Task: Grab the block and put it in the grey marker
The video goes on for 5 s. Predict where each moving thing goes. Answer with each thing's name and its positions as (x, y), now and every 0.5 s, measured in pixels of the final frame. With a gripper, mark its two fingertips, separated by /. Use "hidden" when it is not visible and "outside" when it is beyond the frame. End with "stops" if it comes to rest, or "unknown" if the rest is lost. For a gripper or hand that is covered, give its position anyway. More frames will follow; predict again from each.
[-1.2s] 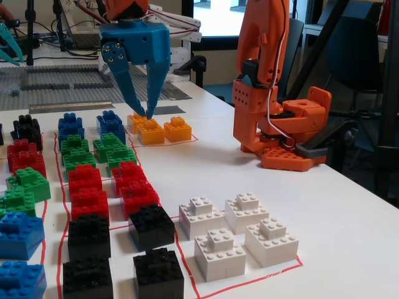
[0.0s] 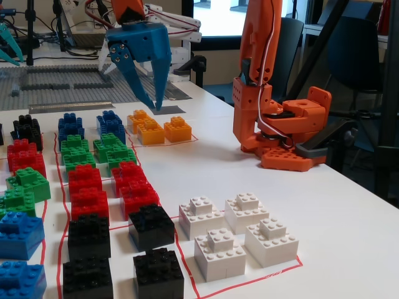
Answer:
orange toy block: (178, 130) (178, 130) (178, 130) (178, 130) (178, 130) (178, 130) (179, 129) (181, 129) (180, 123) (170, 99) (160, 75)
gripper: (157, 112)/(157, 112) (168, 91)/(168, 91) (195, 97)/(184, 99) (199, 105)/(182, 109) (186, 111)/(169, 115) (187, 113)/(169, 118) (188, 117)/(170, 122) (190, 126)/(173, 131) (191, 128)/(177, 133) (181, 102)/(167, 107) (163, 73)/(149, 73)

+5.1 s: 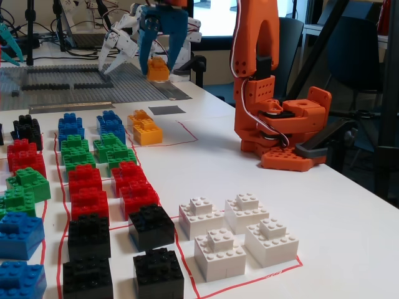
orange toy block: (158, 70) (163, 84) (168, 98) (168, 102) stops
gripper: (166, 77)/(153, 76) (178, 89)/(166, 89) (177, 103)/(165, 103) (177, 107)/(161, 108) (176, 100)/(150, 102) (175, 69)/(160, 69) (155, 93)/(153, 94) (154, 104)/(154, 104) (151, 113)/(151, 113) (151, 121)/(151, 121) (150, 120)/(150, 120)

